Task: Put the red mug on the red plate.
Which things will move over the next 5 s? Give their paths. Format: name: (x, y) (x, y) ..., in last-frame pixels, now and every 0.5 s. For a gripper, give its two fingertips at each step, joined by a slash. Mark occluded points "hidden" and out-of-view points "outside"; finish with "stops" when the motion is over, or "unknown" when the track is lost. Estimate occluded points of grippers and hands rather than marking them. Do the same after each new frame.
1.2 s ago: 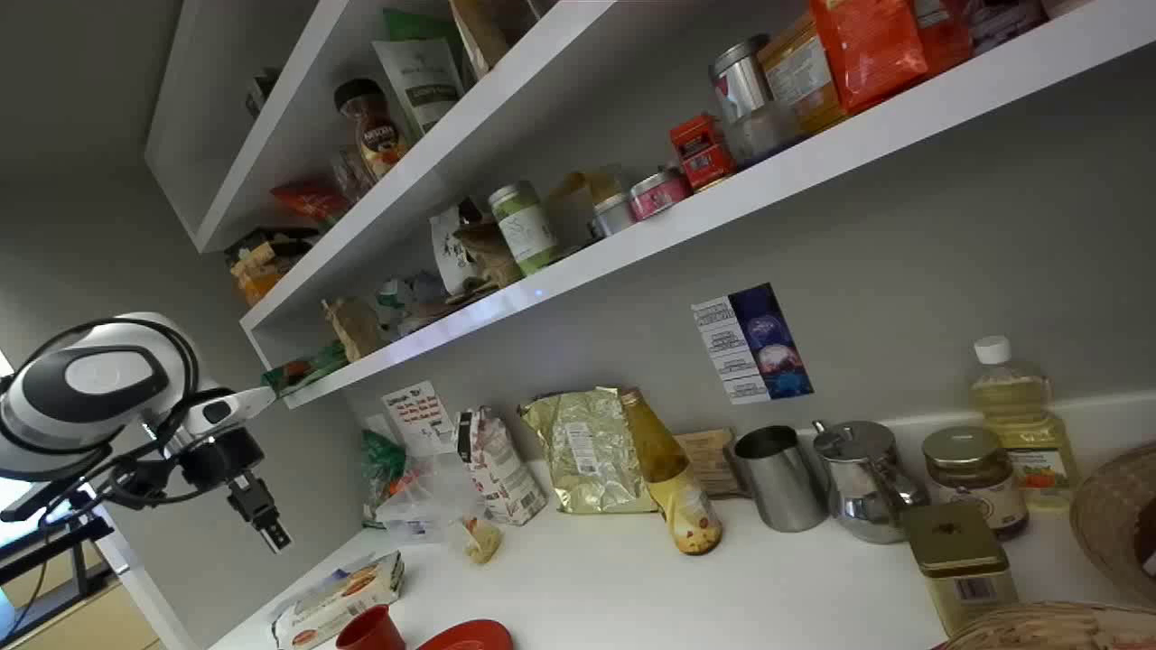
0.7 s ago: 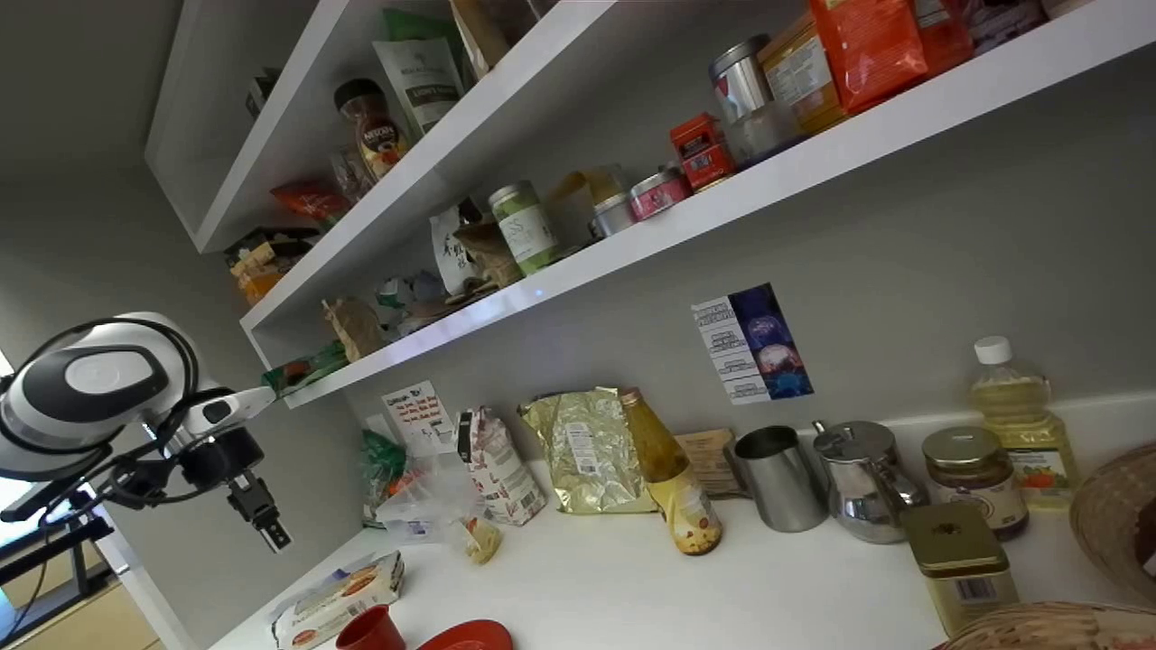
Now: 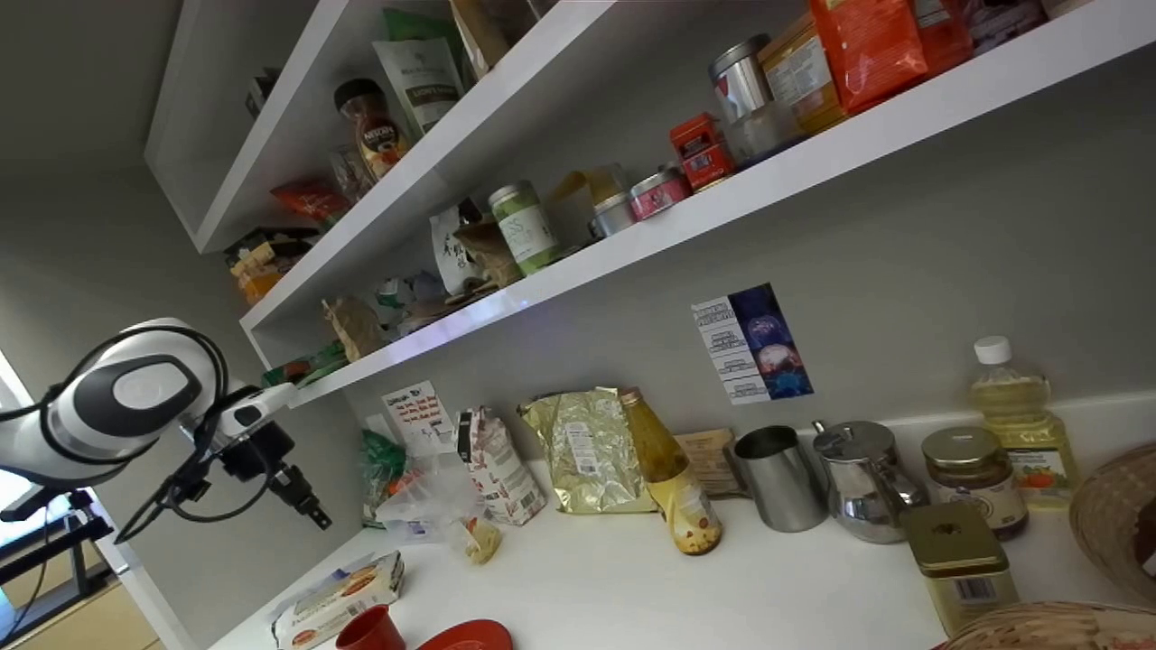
red mug: (370, 634) (370, 634) (370, 634) (370, 634) (370, 634) (370, 634) (370, 634) (377, 632) (397, 620) (418, 607) (428, 604)
gripper: (332, 528)/(326, 519) (345, 541)/(332, 531) (349, 572)/(333, 562) (350, 591)/(333, 580) (367, 629)/(349, 619) (386, 634)/(368, 624) (390, 641)/(376, 635) (393, 644)/(390, 643) (407, 630)/(406, 629) (433, 606)/(432, 605) (439, 607)/(439, 606)

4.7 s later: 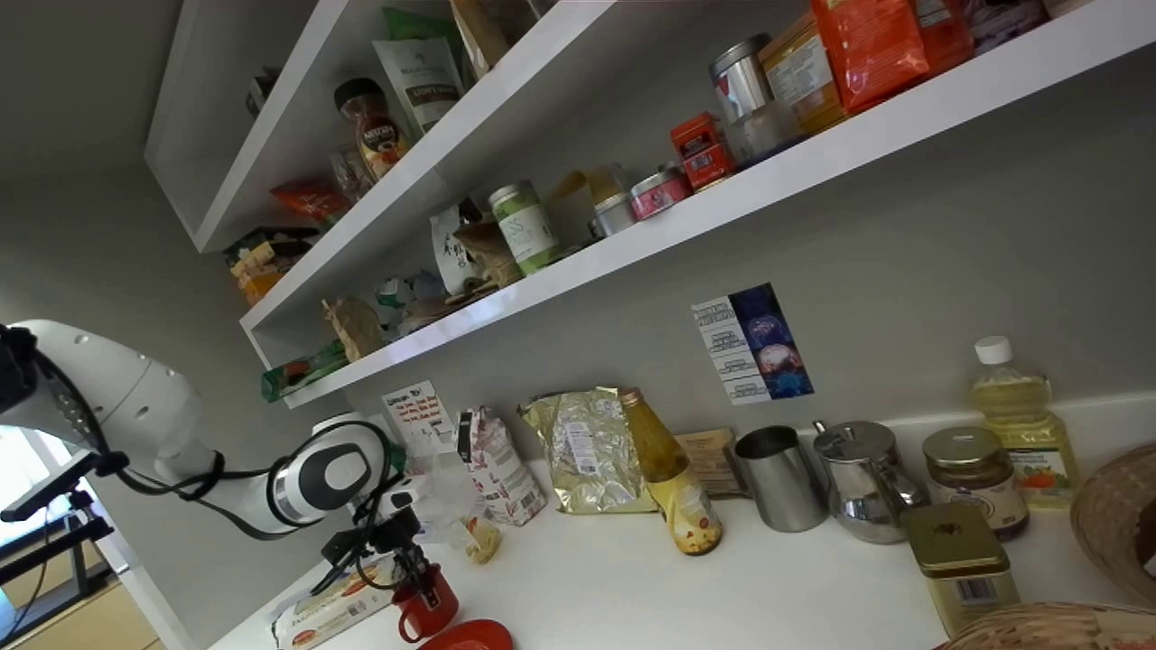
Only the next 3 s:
red mug: (426, 603) (430, 604) (433, 605) (441, 613) (421, 632) hidden hidden
gripper: (436, 609)/(435, 608) (439, 603)/(439, 603) (443, 610)/(442, 610) (451, 623)/(451, 622) outside outside outside

